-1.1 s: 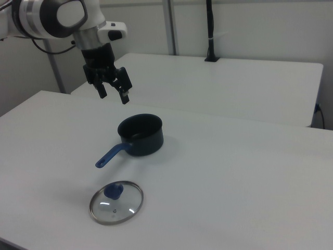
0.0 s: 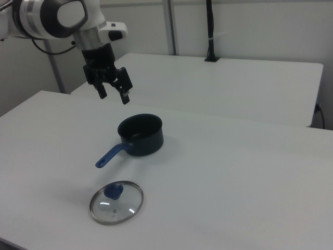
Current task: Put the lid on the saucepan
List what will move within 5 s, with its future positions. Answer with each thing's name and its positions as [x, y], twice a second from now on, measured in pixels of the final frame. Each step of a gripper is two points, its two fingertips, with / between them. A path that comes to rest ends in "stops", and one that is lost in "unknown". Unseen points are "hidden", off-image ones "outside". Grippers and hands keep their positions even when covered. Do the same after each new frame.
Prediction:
glass lid with blue knob: [117, 202] [117, 202] [117, 202] [117, 202] [127, 189] [140, 173] [153, 156] [145, 133] [142, 122] [142, 116] [143, 116]
gripper: [127, 102]/[106, 98] [138, 129]/[110, 129] [136, 176]/[112, 172] [128, 189]/[105, 183] [123, 193]/[105, 187] [133, 196]/[118, 190] [160, 155]/[144, 150] [150, 122]/[139, 116] [138, 120]/[131, 113] [139, 112]/[136, 102] [145, 114]/[142, 104]

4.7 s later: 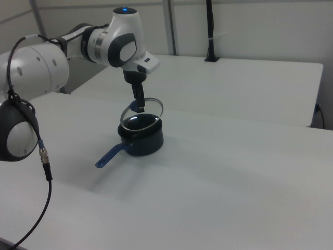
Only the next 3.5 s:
glass lid with blue knob: [142, 114] [144, 116] [143, 120] [141, 123] stops
gripper: [142, 112]/[140, 102] [144, 114]/[142, 104] [144, 118]/[141, 109] [142, 121]/[140, 111] [142, 118]/[138, 104] [130, 92]/[125, 77] [105, 90]/[94, 78] [112, 93]/[92, 88]

